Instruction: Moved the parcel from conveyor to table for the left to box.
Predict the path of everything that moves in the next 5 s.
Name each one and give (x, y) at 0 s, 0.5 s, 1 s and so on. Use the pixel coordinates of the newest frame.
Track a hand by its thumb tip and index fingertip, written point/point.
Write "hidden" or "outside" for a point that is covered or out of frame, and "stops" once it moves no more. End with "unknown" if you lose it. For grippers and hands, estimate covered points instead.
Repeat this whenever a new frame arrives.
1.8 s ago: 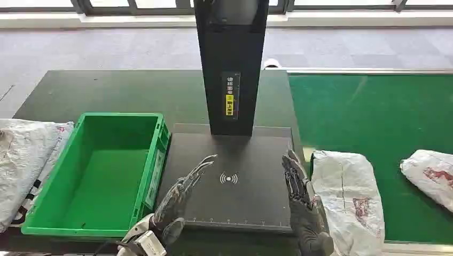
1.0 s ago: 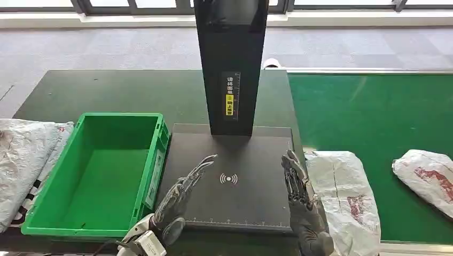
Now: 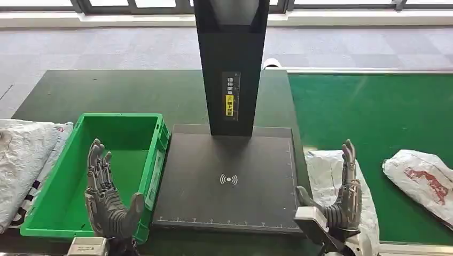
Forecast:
white woven parcel with faded red mark: (343, 204) (343, 204) (343, 204) (343, 204) (343, 204) (343, 205) (361, 200) (384, 194) (325, 172) (266, 150) (251, 162)
long white parcel with red print: (431, 192) (428, 194) (425, 195) (422, 196) (419, 197) (415, 198) (411, 199) (407, 200) (402, 200) (397, 200) (393, 200)
left robot hand: (139, 195)/(98, 140) (146, 197)/(101, 144) (153, 199)/(104, 149) (157, 200)/(107, 152) (158, 201)/(110, 153) (160, 203)/(113, 155) (159, 203)/(113, 156) (159, 204)/(112, 157) (164, 202)/(119, 154) (168, 201)/(127, 151) (170, 199)/(127, 150)
right robot hand: (299, 188)/(348, 141) (318, 199)/(365, 158) (336, 210)/(381, 176) (344, 217)/(381, 190) (344, 220)/(370, 202) (345, 224)/(358, 213) (364, 220)/(376, 212) (388, 213)/(401, 208) (334, 193)/(344, 186) (281, 174)/(287, 163) (266, 177)/(271, 167)

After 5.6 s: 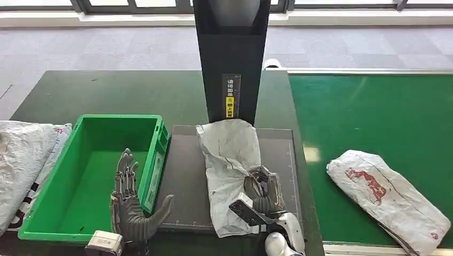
white woven parcel with faded red mark: (232, 178) (230, 178) (231, 184) (231, 184) (231, 184) (233, 185) (235, 186) (234, 188) (231, 190) (187, 165) (148, 157)
long white parcel with red print: (388, 200) (383, 200) (377, 200) (372, 200) (367, 200) (364, 200) stops
wide white parcel with red and black print: hidden hidden hidden hidden hidden hidden (451, 168) (450, 172) (449, 175) (449, 178) (449, 181)
left robot hand: (171, 196)/(128, 149) (161, 197)/(130, 151) (177, 201)/(176, 153) (193, 209)/(194, 158) (209, 217)/(212, 164) (229, 216)/(229, 168) (236, 214)/(235, 171) (236, 211)/(236, 184) (236, 209)/(237, 193) (181, 182)/(175, 166) (141, 178)/(129, 163)
right robot hand: (248, 180)/(251, 170) (245, 182)/(249, 165) (243, 211)/(263, 156) (252, 222)/(277, 156) (260, 233)/(291, 157) (264, 238)/(296, 157) (263, 236)/(296, 154) (262, 223)/(298, 140) (260, 212)/(300, 128) (273, 213)/(322, 133) (288, 214)/(351, 142)

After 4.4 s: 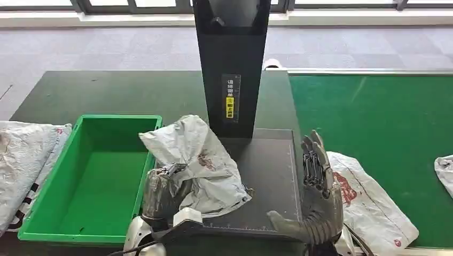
white woven parcel with faded red mark: (196, 167) (150, 157) (138, 159) (132, 165) (130, 173) (127, 175) stops
long white parcel with red print: (362, 202) (362, 202) (361, 203) (361, 204) (361, 204) (361, 204) (360, 204) (360, 204) (358, 204) (355, 206) (354, 211)
wide white parcel with red and black print: (449, 178) (449, 180) (449, 184) (449, 187) (448, 190) (447, 193) (446, 195) (444, 197) (442, 199) (439, 199) (436, 200)
left robot hand: (190, 183)/(186, 166) (144, 180)/(132, 165) (130, 170)/(116, 157) (122, 163)/(102, 144) (140, 155)/(74, 142) (80, 183)/(54, 151) (68, 200)/(49, 159) (57, 218)/(44, 167) (63, 216)/(54, 165) (74, 213)/(66, 162) (74, 213)/(68, 163)
right robot hand: (270, 213)/(315, 132) (287, 213)/(350, 140) (292, 221)/(357, 151) (295, 227)/(362, 161) (295, 228)/(362, 162) (323, 216)/(390, 168) (349, 233)/(406, 192) (375, 249)/(422, 216) (352, 240)/(380, 212) (352, 230)/(367, 216) (361, 234)/(373, 226)

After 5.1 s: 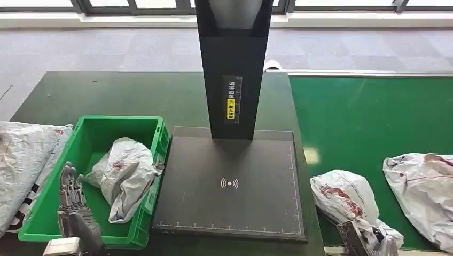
long white parcel with red print: (353, 211) (320, 200) (288, 188) (255, 176) (250, 179) (248, 182) (251, 187) (256, 193) (259, 197) stops
wide white parcel with red and black print: (435, 200) (432, 200) (428, 201) (425, 201) (420, 201) (416, 201) (412, 201) (407, 201) (402, 201) (398, 201) (394, 201)
left robot hand: (74, 214)/(69, 163) (79, 210)/(74, 161) (83, 206)/(80, 159) (87, 202)/(85, 157) (89, 202)/(88, 157) (84, 203)/(75, 163) (98, 207)/(74, 167) (154, 211)/(127, 159) (207, 219)/(188, 162) (233, 226)/(229, 174) (248, 228)/(253, 179)
right robot hand: (362, 235)/(374, 228) (337, 224)/(348, 214) (312, 214)/(322, 201) (287, 203)/(296, 187) (279, 205)/(288, 187) (274, 208)/(294, 179) (275, 211)/(313, 169) (281, 215)/(321, 171) (283, 216)/(323, 169) (276, 214)/(314, 159) (265, 209)/(304, 148)

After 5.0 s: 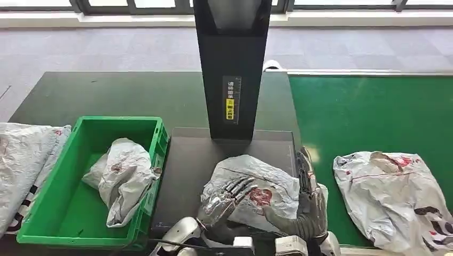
long white parcel with red print: (260, 196) (256, 197) (245, 168) (133, 125) (74, 132) (101, 146) (112, 173) stops
wide white parcel with red and black print: (394, 201) (389, 201) (384, 201) (380, 201) (375, 201) (370, 201) (366, 201) (364, 201) (362, 200) (360, 200) (354, 199)
left robot hand: (248, 228)/(253, 179) (242, 209)/(242, 190) (216, 187)/(216, 169) (106, 161)/(91, 149) (52, 165)/(30, 160) (82, 168)/(60, 163) (89, 166)/(22, 144) (57, 185)/(13, 167) (25, 204)/(5, 191) (6, 215)/(0, 205) (24, 210)/(0, 201)
right robot hand: (265, 209)/(304, 148) (262, 206)/(300, 142) (265, 206)/(308, 142) (274, 205)/(325, 146) (277, 218)/(328, 161) (278, 221)/(331, 163) (285, 216)/(343, 161) (327, 228)/(383, 181) (368, 239)/(424, 202) (388, 246)/(440, 223) (365, 232)/(397, 213)

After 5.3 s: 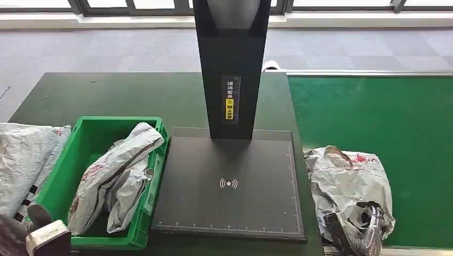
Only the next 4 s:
wide white parcel with red and black print: (350, 198) (358, 201) (374, 202) (385, 165) (274, 179) (241, 186) (235, 187) stops
left robot hand: (34, 206)/(0, 198) (34, 206)/(0, 198) (32, 206)/(0, 198) (27, 207)/(0, 198) (35, 204)/(0, 195) (54, 201)/(23, 179) (74, 197)/(53, 160) (123, 190)/(112, 146) (192, 202)/(174, 146)
right robot hand: (352, 223)/(371, 206) (366, 227)/(383, 217) (390, 230)/(407, 227) (409, 215)/(428, 211) (300, 199)/(313, 191) (264, 209)/(282, 183) (253, 225)/(279, 179) (240, 238)/(271, 176) (239, 237)/(269, 166)

